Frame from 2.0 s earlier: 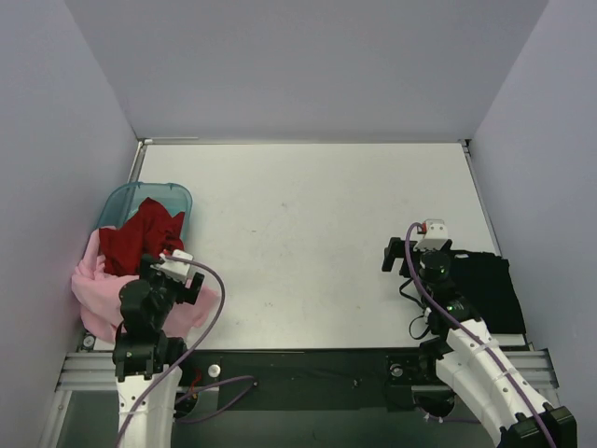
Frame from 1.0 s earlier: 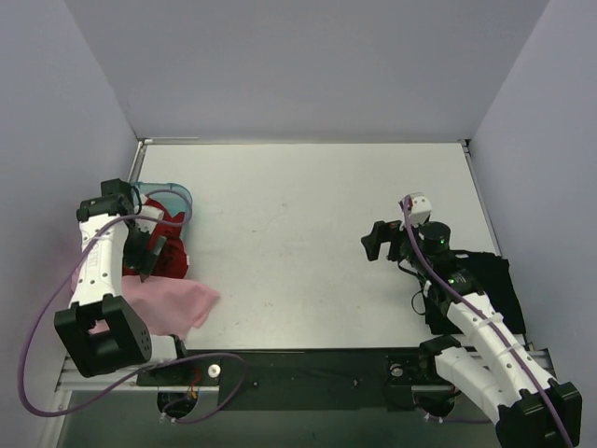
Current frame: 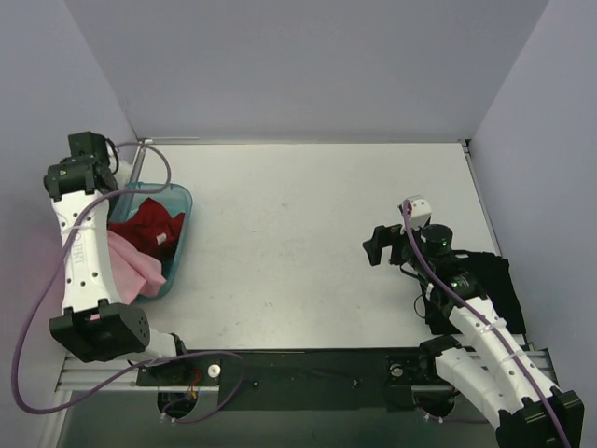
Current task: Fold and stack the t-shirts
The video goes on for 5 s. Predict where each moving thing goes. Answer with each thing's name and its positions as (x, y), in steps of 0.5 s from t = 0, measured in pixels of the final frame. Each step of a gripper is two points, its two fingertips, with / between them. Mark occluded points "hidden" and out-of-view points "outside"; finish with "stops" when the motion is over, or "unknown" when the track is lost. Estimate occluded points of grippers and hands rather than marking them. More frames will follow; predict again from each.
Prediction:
pink t-shirt: (117, 259) (110, 208) (167, 155) (292, 186) (292, 237) (292, 237) (314, 248) (342, 270) (344, 269) (324, 232) (282, 223)
red t-shirt: (146, 231) (147, 234) (152, 235) (173, 224) stops
robot's left gripper: (84, 230)/(84, 230) (36, 150)/(36, 150) (149, 74)/(149, 74) (262, 117)/(262, 117) (241, 176)/(258, 174) (223, 181)/(242, 193) (245, 211)/(260, 228) (311, 225)/(319, 248) (306, 264)/(308, 277) (269, 171)/(269, 171) (270, 134)/(270, 134)
robot's right gripper: (363, 243)/(395, 234) (361, 237)/(394, 227) (354, 222)/(385, 212) (356, 207)/(387, 202) (349, 233)/(375, 232) (313, 265)/(329, 261) (330, 250)/(333, 250) (352, 246)/(354, 246) (367, 246)/(369, 247) (399, 246)/(401, 247) (323, 295)/(325, 294)

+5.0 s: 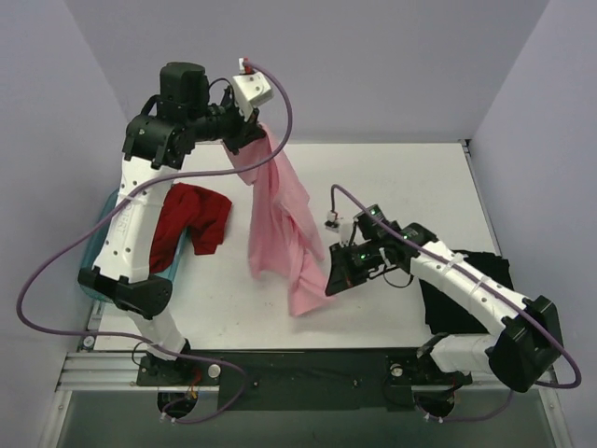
pink t-shirt: (281, 220) (293, 257) (296, 264) (297, 263) (304, 258) (327, 252) (337, 215) (339, 187) (320, 137) (336, 146) (324, 197)
robot's left gripper: (266, 133)/(266, 133) (331, 190)/(338, 211) (263, 198)/(275, 213) (257, 295)/(262, 316) (262, 306)/(265, 314) (252, 267)/(252, 267) (212, 159)/(212, 159) (200, 127)/(200, 127) (197, 54)/(197, 54) (216, 136)/(216, 136) (240, 245)/(240, 245)
robot's right gripper: (327, 291)/(329, 291) (340, 280)/(361, 279) (340, 281)/(358, 281) (346, 269)/(349, 269) (354, 261)/(357, 261) (394, 223)/(397, 224) (444, 174)/(446, 175) (448, 141)/(450, 142) (432, 55)/(433, 57) (412, 150)/(413, 152) (399, 230)/(401, 231)

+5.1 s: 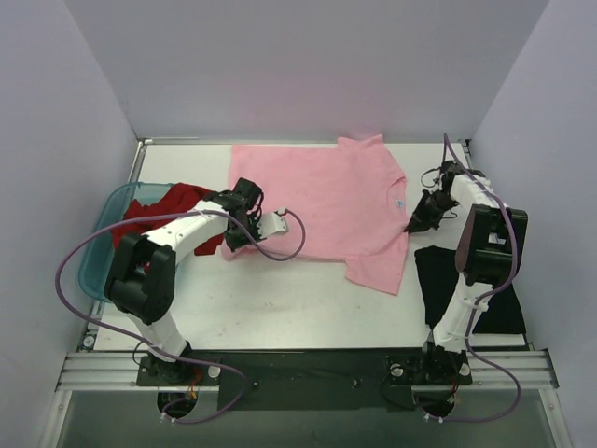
pink t-shirt: (322, 206) (322, 207) (322, 207) (324, 211) (321, 221) (319, 226) (318, 222) (318, 222) (318, 222) (317, 227) (315, 236)
robot's left gripper: (239, 247)/(239, 247) (226, 250)/(230, 265) (224, 247)/(227, 261) (230, 260)/(230, 260) (221, 279)/(221, 279) (223, 246)/(223, 246) (226, 242)/(226, 242) (222, 214)/(231, 231) (225, 243)/(228, 261) (225, 263)/(225, 263) (214, 277)/(214, 277)
robot's right gripper: (405, 231)/(407, 232) (402, 234)/(425, 241) (384, 286)/(403, 294) (394, 292)/(396, 294) (409, 284)/(411, 286) (403, 253)/(405, 255) (392, 237)/(395, 238) (395, 224)/(408, 225) (401, 260)/(416, 264) (403, 268)/(406, 268) (412, 280)/(415, 281)

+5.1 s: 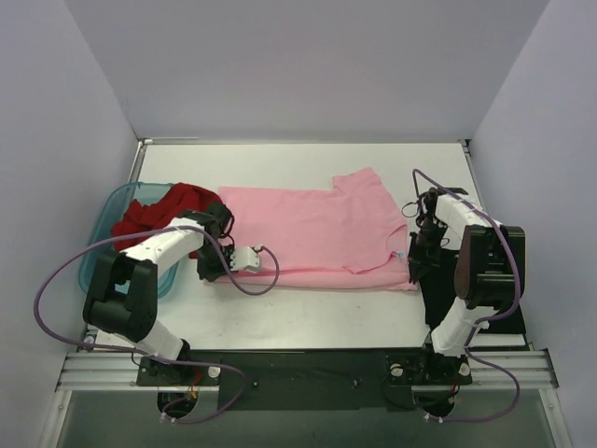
robot's left gripper: (213, 281)/(213, 281) (207, 277)/(207, 299) (218, 252)/(222, 272) (225, 265)/(224, 277) (217, 266)/(217, 266) (214, 261)/(214, 261) (209, 247)/(215, 262) (216, 251)/(219, 257) (207, 282)/(210, 288) (208, 267)/(213, 282) (207, 282)/(210, 296)
robot's right gripper: (411, 282)/(413, 283) (404, 288)/(417, 292) (387, 253)/(403, 258) (385, 258)/(392, 260) (388, 257)/(391, 258) (388, 249)/(390, 250) (388, 250)/(400, 254) (394, 265)/(396, 265) (403, 289)/(406, 290) (407, 277)/(421, 285) (403, 296)/(412, 302)

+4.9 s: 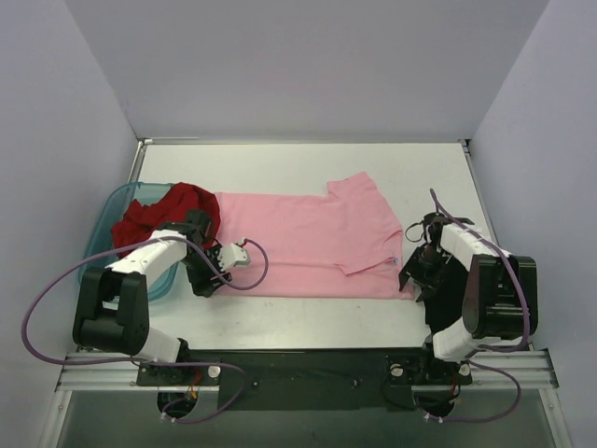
pink t-shirt: (309, 244) (307, 255) (309, 268) (310, 272) (310, 272) (310, 272) (309, 274) (308, 282) (308, 294) stops
robot's left gripper: (206, 279)/(210, 296) (208, 298)/(208, 298) (205, 308)/(205, 320) (217, 207)/(224, 218) (225, 202)/(233, 211) (223, 217)/(228, 225) (223, 225)/(223, 225) (216, 239)/(216, 239) (215, 275)/(215, 275) (215, 262)/(215, 262) (215, 266)/(216, 267)
robot's right gripper: (402, 291)/(417, 300) (403, 306)/(406, 308) (404, 313)/(415, 322) (398, 213)/(418, 222) (381, 207)/(398, 210) (364, 204)/(378, 206) (376, 213)/(378, 213) (391, 254)/(393, 255) (390, 281)/(393, 283) (394, 278)/(396, 279) (389, 299)/(392, 300)

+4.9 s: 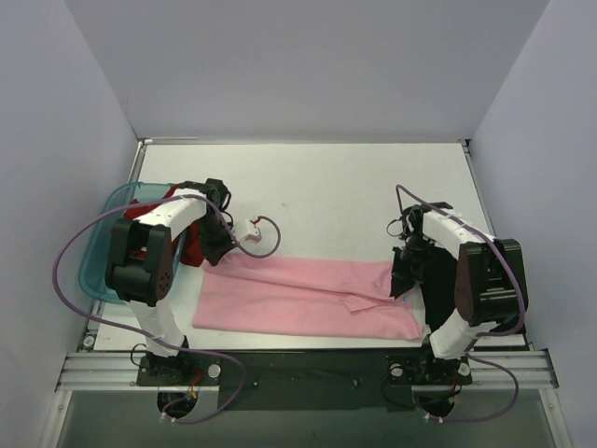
pink t-shirt: (307, 298) (308, 298) (308, 298) (308, 299) (306, 271) (308, 257) (309, 268) (319, 246) (321, 239) stops
robot's left gripper: (216, 264)/(216, 264) (214, 274)/(214, 282) (228, 270)/(228, 270) (220, 286)/(220, 286) (227, 252)/(228, 253) (219, 263)/(224, 267) (229, 296)/(230, 297) (233, 290)/(235, 298) (254, 270)/(255, 281) (278, 302)/(258, 324) (278, 308)/(268, 320)
robot's right gripper: (390, 298)/(393, 299) (390, 300)/(392, 301) (392, 290)/(409, 295) (394, 282)/(397, 283) (376, 222)/(379, 224) (374, 184)/(379, 186) (393, 225)/(395, 227) (366, 176)/(367, 178) (355, 139)/(359, 150) (349, 270)/(367, 276) (347, 309)/(364, 314)

